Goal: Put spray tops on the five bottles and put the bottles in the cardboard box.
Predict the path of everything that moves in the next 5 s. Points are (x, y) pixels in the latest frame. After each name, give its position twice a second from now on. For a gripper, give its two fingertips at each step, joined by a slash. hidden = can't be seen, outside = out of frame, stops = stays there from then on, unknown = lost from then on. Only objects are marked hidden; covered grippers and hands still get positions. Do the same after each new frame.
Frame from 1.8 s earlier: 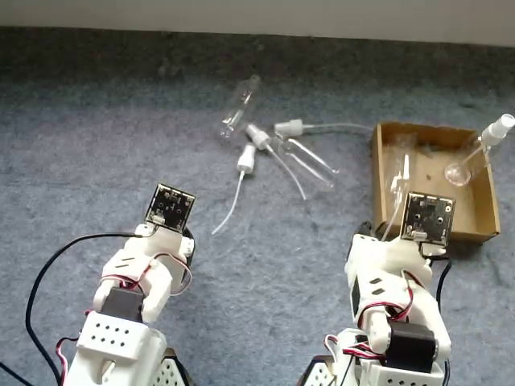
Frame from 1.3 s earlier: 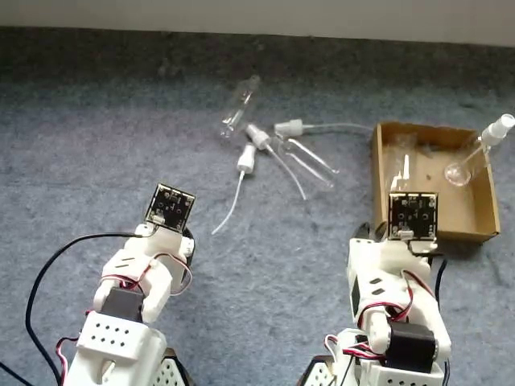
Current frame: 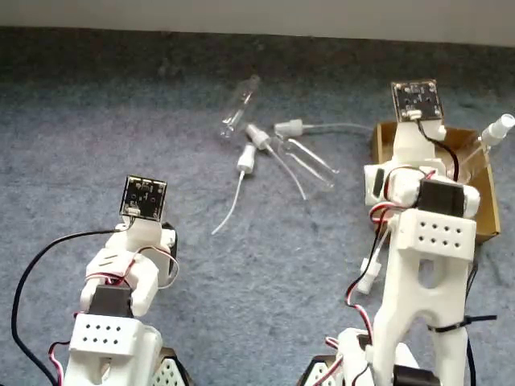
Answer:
clear plastic bottle: (306, 161) (306, 161) (306, 161) (306, 161) (305, 162) (304, 163) (305, 153) (318, 100) (362, 51) (391, 78) (419, 106)
left gripper: (158, 217)/(164, 219) (166, 217)/(172, 220) (175, 218)/(180, 220) stops
right gripper: (388, 151)/(411, 150) (363, 138)/(388, 130) (297, 149)/(322, 130) (295, 170)/(323, 147) (296, 171)/(321, 151) (297, 173)/(319, 154) (299, 165)/(320, 147) (311, 117)/(336, 99) (350, 69)/(388, 53) (371, 105)/(419, 91) (393, 141)/(451, 129)

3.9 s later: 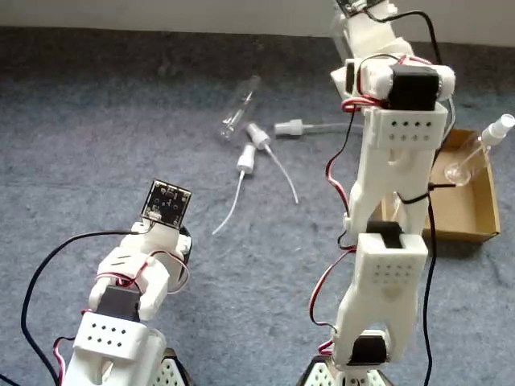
clear plastic bottle: (356, 45) (385, 73) (414, 101) (418, 131) (417, 163) (402, 180) (349, 185) (348, 185) (351, 177) (350, 179) (348, 183)
left gripper: (175, 218)/(180, 220) (175, 218)/(180, 220) (175, 218)/(180, 220) (175, 218)/(180, 220) (175, 218)/(180, 220) (175, 218)/(180, 220) (175, 219)/(181, 221) (171, 220)/(176, 224) (166, 207)/(171, 210) (203, 170)/(211, 173) (233, 152)/(248, 158)
right gripper: (345, 62)/(381, 46) (367, 98)/(413, 83) (388, 134)/(444, 121) (389, 151)/(445, 147) (385, 165)/(439, 170) (371, 170)/(422, 182) (322, 183)/(369, 187) (319, 182)/(367, 187) (322, 171)/(373, 179) (321, 175)/(371, 181) (319, 180)/(367, 186)

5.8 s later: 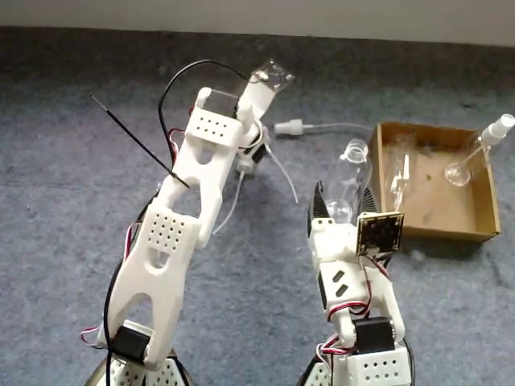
clear plastic bottle: (348, 183) (340, 184) (338, 184) (338, 184) (338, 184) (327, 186) (307, 191) (294, 194) stops
white spray top with curved tube: (238, 182) (238, 182) hidden hidden hidden hidden hidden (198, 67) (180, 90) (179, 106) (216, 69)
left gripper: (239, 146)/(261, 154) (238, 152)/(256, 159) (239, 136)/(255, 142) (240, 113)/(254, 120) (235, 73)/(250, 80) (226, 30)/(246, 37) (206, 14)/(232, 19) (183, 9)/(216, 13) (162, 31)/(197, 34) (163, 49)/(197, 52) (193, 17)/(223, 17)
right gripper: (319, 180)/(367, 186) (313, 181)/(360, 186) (311, 182)/(358, 186) (311, 182)/(358, 186) (311, 182)/(358, 186) (300, 184)/(347, 185) (280, 191)/(327, 188) (267, 195)/(314, 190) stops

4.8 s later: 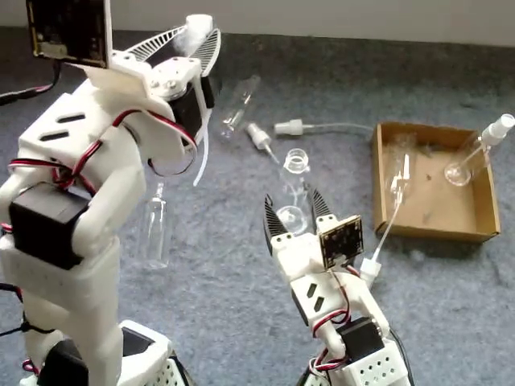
white spray top with curved tube: (202, 82) (237, 50) (282, 53) (286, 60) (290, 69) (295, 54) (286, 49) (289, 74) (296, 107) (304, 139) (294, 166)
left gripper: (187, 27)/(218, 29) (203, 3)/(230, 0) (253, 1)/(281, 0) (259, 7)/(288, 5) (266, 14)/(295, 11) (275, 5)/(303, 3) (259, 0)/(291, 0) (267, 28)/(297, 29) (282, 62)/(310, 65) (297, 97)/(323, 101) (287, 134)/(311, 142)

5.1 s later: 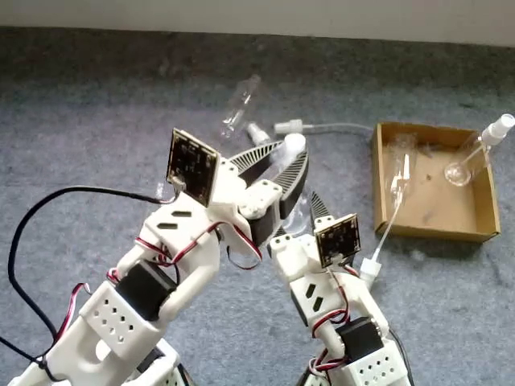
clear plastic bottle: (292, 195) (293, 195) (292, 197) (291, 197) (292, 197) (293, 197) (305, 195) (319, 191) (340, 190) (360, 188) (368, 188)
white spray top with curved tube: (291, 170) (298, 179) (290, 179) (286, 177) (288, 172) (291, 167) (305, 163) (323, 158) (342, 154) (361, 151) (370, 149)
left gripper: (283, 142)/(307, 150) (293, 156)/(316, 169) (282, 155)/(305, 168) (276, 152)/(299, 165) (274, 155)/(305, 176) (271, 160)/(314, 191) (262, 156)/(310, 192) (252, 150)/(303, 190) (215, 179)/(266, 213) (178, 207)/(229, 237) (173, 217)/(222, 246)
right gripper: (266, 196)/(313, 191) (267, 196)/(315, 191) (265, 198)/(312, 190) (265, 198)/(310, 189) (265, 197)/(312, 190) (266, 196)/(314, 190) (278, 191)/(327, 187) (293, 185)/(342, 183) (314, 183)/(362, 183) (335, 182)/(383, 182) (343, 182)/(392, 183)

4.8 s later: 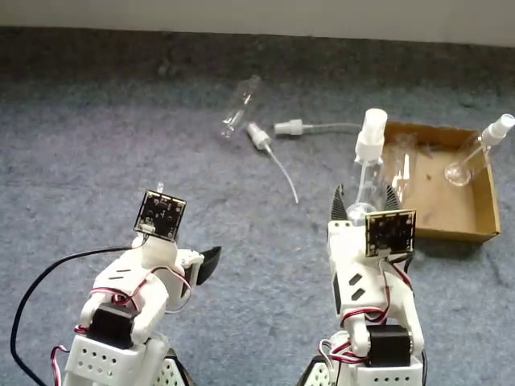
clear plastic bottle: (366, 189) (372, 187) (385, 189) (403, 183) (429, 179) (459, 146) (481, 129) (479, 141) (473, 143) (471, 133) (450, 141)
white spray top with curved tube: (368, 150) (374, 147) (393, 153) (408, 148) (439, 142) (471, 102) (493, 85) (495, 102) (489, 108) (487, 100) (464, 112)
right gripper: (341, 183)/(389, 184) (345, 179)/(395, 180) (356, 178)/(411, 182) (373, 168)/(433, 169) (402, 165)/(460, 170) (435, 147)/(487, 153) (457, 130)/(506, 140) (457, 133)/(504, 148) (449, 140)/(493, 152) (447, 133)/(488, 144) (428, 144)/(466, 153)

